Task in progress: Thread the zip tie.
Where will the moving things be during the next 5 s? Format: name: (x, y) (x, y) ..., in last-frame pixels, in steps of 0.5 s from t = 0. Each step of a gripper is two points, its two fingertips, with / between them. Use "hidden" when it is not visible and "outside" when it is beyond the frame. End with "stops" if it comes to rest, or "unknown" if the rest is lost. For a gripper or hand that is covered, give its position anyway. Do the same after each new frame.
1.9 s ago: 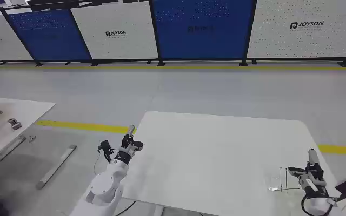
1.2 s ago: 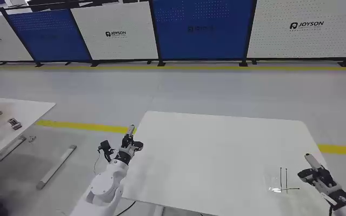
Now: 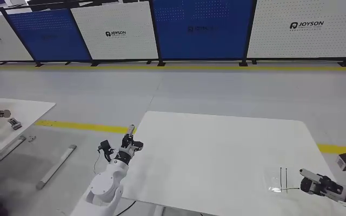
robot's right gripper: (301, 171)/(301, 183) (295, 185)/(298, 190) (305, 195)/(313, 198) (296, 189)/(306, 197) (296, 184)/(306, 195) (292, 177)/(303, 193) (293, 178)/(304, 193) (291, 181)/(297, 189) (293, 184)/(297, 190) (295, 186)/(296, 187) (299, 181)/(299, 181)

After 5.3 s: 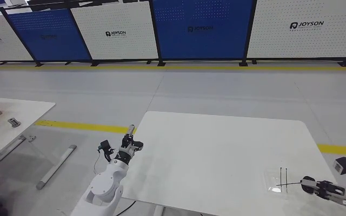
black zip tie: (289, 184) (281, 175) (274, 168) (274, 167) (254, 165) (236, 166) (224, 163) (218, 159) (220, 156) stops
robot's left gripper: (139, 142)/(132, 124) (139, 142)/(132, 124) (142, 141)/(135, 123) (187, 162)/(191, 144) (192, 165)/(191, 146) (203, 176)/(205, 158) (212, 174)/(211, 154) (213, 168)/(213, 149) stops
robot's right gripper: (300, 181)/(300, 182) (295, 171)/(294, 171) (286, 167)/(286, 167) (286, 167)/(286, 167) (269, 161)/(269, 161) (242, 168)/(242, 168) (232, 159)/(231, 159) (227, 160)/(227, 160) (230, 156)/(230, 156) stops

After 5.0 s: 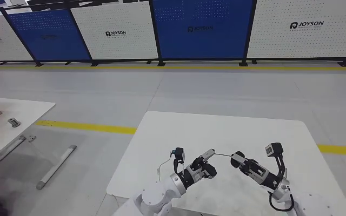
black zip tie: (221, 154) (227, 149) (225, 151) (223, 153) (220, 155) (218, 157) (218, 157) (217, 156) (217, 156) (215, 157) (210, 155)
robot's left gripper: (213, 168)/(213, 149) (213, 168)/(213, 149) (213, 168)/(213, 149) (216, 168)/(215, 149) (218, 163)/(218, 145) (218, 163)/(219, 148) (219, 159)/(220, 150) (221, 156)/(221, 155) (222, 155)/(222, 155) (220, 155)/(220, 155) (216, 157)/(216, 156)
robot's right gripper: (231, 155)/(231, 155) (236, 150)/(236, 150) (232, 154)/(232, 154) (232, 153)/(232, 153) (228, 157)/(228, 158) (227, 157)/(227, 157) (227, 157)/(227, 157) (227, 157)/(227, 157) (227, 157)/(227, 157) (239, 151)/(236, 157) (255, 153)/(246, 164)

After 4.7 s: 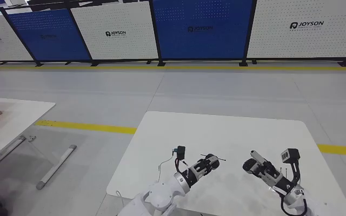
black zip tie: (213, 157) (207, 153) (202, 149) (199, 149) (201, 157) (205, 152) (205, 145) (205, 143) (205, 146) (206, 149) (208, 152)
robot's left gripper: (217, 156)/(217, 156) (215, 157)/(215, 157) (203, 142)/(203, 142) (203, 144)/(203, 144) (205, 156)/(205, 156) (209, 151)/(209, 151) (210, 141)/(209, 141) (208, 142)/(208, 141) (211, 152)/(211, 152) (209, 154)/(209, 154) (211, 144)/(211, 144)

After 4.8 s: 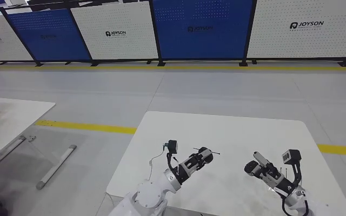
black zip tie: (207, 151) (209, 155) (212, 159) stops
robot's left gripper: (211, 150)/(211, 149) (213, 147)/(213, 147) (217, 158)/(217, 158) stops
robot's right gripper: (255, 153)/(246, 164) (255, 153)/(246, 164) (255, 153)/(246, 164) (255, 152)/(247, 163) (256, 158)/(259, 165) (260, 166)/(264, 170) (257, 174)/(267, 178) (269, 165)/(287, 176) (270, 165)/(290, 174) (261, 170)/(287, 175) (262, 167)/(290, 177)

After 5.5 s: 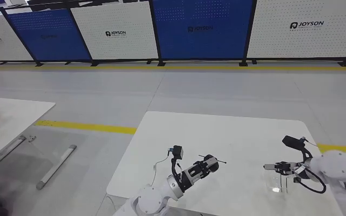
black zip tie: (281, 180) (281, 180) (281, 180) (281, 180) (281, 180) (281, 179) (281, 178) (281, 175) (281, 173) (281, 171) (279, 168)
robot's right gripper: (263, 167)/(294, 177) (268, 169)/(289, 175) (271, 173)/(286, 178) (270, 173)/(285, 178) (272, 174)/(281, 177) (273, 175)/(282, 178) (277, 176)/(277, 176) (277, 174)/(277, 174) (280, 174)/(280, 174) (279, 169)/(279, 169) (277, 166)/(277, 166)

